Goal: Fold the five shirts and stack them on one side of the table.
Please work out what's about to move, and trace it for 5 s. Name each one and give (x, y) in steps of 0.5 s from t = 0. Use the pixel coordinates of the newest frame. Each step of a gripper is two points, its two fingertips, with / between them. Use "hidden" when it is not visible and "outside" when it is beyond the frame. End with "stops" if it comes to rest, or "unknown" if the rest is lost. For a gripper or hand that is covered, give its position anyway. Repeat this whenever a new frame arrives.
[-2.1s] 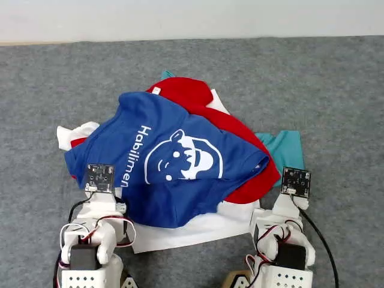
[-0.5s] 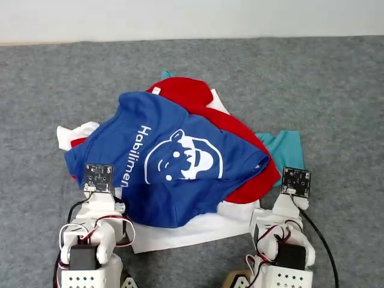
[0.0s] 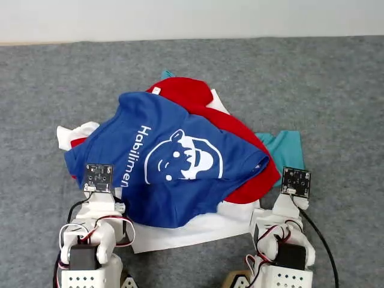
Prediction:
blue printed shirt: (165, 160) (165, 160) (165, 160) (165, 160) (165, 160) (165, 160) (149, 144) (132, 127) (70, 113) (19, 117) (13, 128)
red shirt: (189, 142) (189, 142) (189, 142) (189, 142) (189, 142) (189, 142) (178, 135) (167, 129) (98, 124) (25, 141) (10, 160)
white printed shirt: (171, 174) (171, 174) (171, 174) (171, 174) (171, 174) (171, 174) (167, 167) (163, 161) stops
left gripper: (107, 201)/(113, 201) (110, 192)/(117, 192) (112, 169)/(119, 170) (123, 155)/(133, 165) (151, 174)/(168, 200) (171, 168)/(185, 193) (146, 143)/(156, 159) (122, 118)/(126, 124) (71, 109)/(74, 114) outside outside

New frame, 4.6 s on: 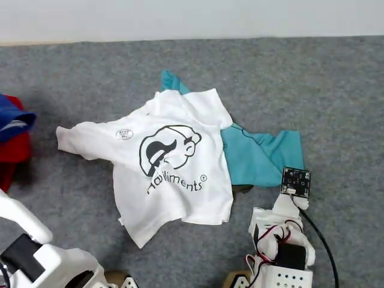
blue printed shirt: (8, 118) (14, 131) (19, 141) (23, 139) (23, 139) (23, 139) hidden hidden hidden (23, 139) (23, 139)
red shirt: (11, 144) (10, 164) (11, 178) (21, 168) (21, 168) (21, 168) hidden hidden hidden hidden hidden
white printed shirt: (162, 160) (162, 160) (162, 160) (162, 160) (163, 160) (150, 155) (93, 146) (47, 149) (25, 163) (7, 177) (5, 189)
teal shirt: (231, 143) (231, 143) (231, 143) (231, 143) (231, 143) (215, 137) (150, 116) (95, 112) (63, 123) (37, 132) (37, 132)
dark olive shirt: (204, 165) (204, 165) (204, 165) (204, 165) (204, 165) (184, 163) (139, 154) (101, 153) (73, 160) (50, 165) (46, 167)
left gripper: outside outside (84, 127)/(116, 141) (159, 144)/(180, 167) (183, 154)/(196, 171) (160, 137)/(165, 143) (86, 111)/(91, 115) (36, 120)/(40, 125) (16, 145)/(18, 152) (0, 165)/(0, 173) (0, 162)/(0, 169)

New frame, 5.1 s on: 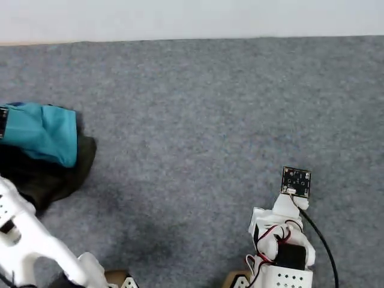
white printed shirt: (5, 192) (34, 164) (63, 137) (94, 127) (125, 144) (156, 161) (175, 172) (173, 177) (172, 181) stops
teal shirt: (37, 132) (51, 150) (64, 169) (71, 180) stops
dark olive shirt: (45, 167) hidden hidden hidden hidden hidden (37, 175) stops
left gripper: (0, 162)/(0, 168) (2, 116)/(8, 124) (4, 70)/(16, 80) (24, 49)/(42, 63) (73, 66)/(94, 84) (121, 84)/(147, 105) (148, 98)/(176, 122) (155, 135)/(179, 160) (151, 171)/(174, 197) (144, 168)/(169, 191) (131, 150)/(158, 165)

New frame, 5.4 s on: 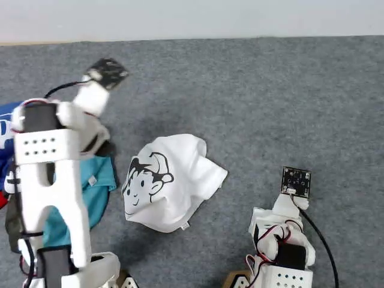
teal shirt: (72, 179) (75, 175) (67, 169) (59, 171) (52, 173) (46, 174) stops
left gripper: (81, 137)/(113, 149) (60, 145)/(89, 158) (43, 138)/(52, 144) outside outside outside outside outside (96, 151)/(126, 155) (121, 163)/(150, 171) (134, 184)/(160, 199)
right gripper: (276, 213)/(282, 214) (276, 213)/(282, 214) (276, 213)/(282, 214) (276, 213)/(282, 214) (276, 213)/(282, 214) (272, 214)/(278, 215) (252, 217)/(258, 216) (231, 220)/(238, 218) (224, 215)/(231, 213) (255, 195)/(263, 194) (264, 197)/(272, 195)

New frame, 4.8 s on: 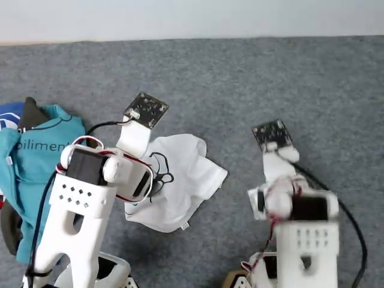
white printed shirt: (172, 181) (172, 183) (167, 181) (166, 181) (166, 181) (166, 181) (164, 181) (162, 179) (183, 153) (224, 144) (237, 148)
left gripper: (132, 177)/(160, 189) (138, 195)/(160, 215) (133, 168)/(144, 175) (108, 159)/(131, 172) (99, 157)/(123, 169) (99, 157)/(123, 169) (98, 156)/(122, 168) (91, 152)/(114, 162) (96, 146)/(118, 155) (138, 155)/(159, 168) (181, 175)/(194, 193)
right gripper: (264, 195)/(271, 193) (265, 199)/(273, 197) (249, 193)/(261, 187) (216, 179)/(231, 169) (203, 175)/(218, 166) (205, 168)/(217, 161) (201, 164)/(207, 161) (195, 130)/(200, 127) (240, 80)/(246, 78) (310, 74)/(316, 73) (327, 90)/(333, 90)

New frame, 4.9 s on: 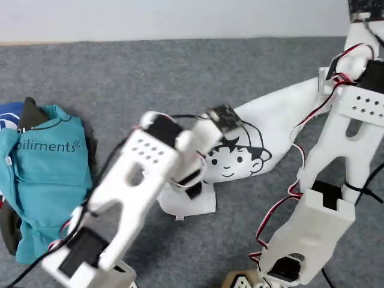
white printed shirt: (237, 148) (237, 148) (228, 105) (212, 94) (195, 129) (195, 142) (201, 143) (202, 144) (201, 144) (200, 144) (201, 138)
left gripper: (179, 175)/(193, 197) (191, 173)/(196, 178) (158, 90)/(163, 94) (108, 31)/(117, 33) (133, 78)/(140, 81) (134, 85)/(149, 88) (150, 99)/(168, 108) (194, 147)/(208, 164) (213, 163)/(222, 177) (210, 145)/(215, 152) (162, 112)/(169, 116)
right gripper: (327, 90)/(333, 90) (326, 91)/(332, 91) (348, 70)/(355, 70) (357, 60)/(367, 60) (307, 102)/(315, 102) (298, 120)/(304, 121) (315, 124)/(321, 126) (317, 128)/(323, 129) (312, 128)/(318, 129) (310, 126)/(316, 127) (318, 104)/(324, 105)

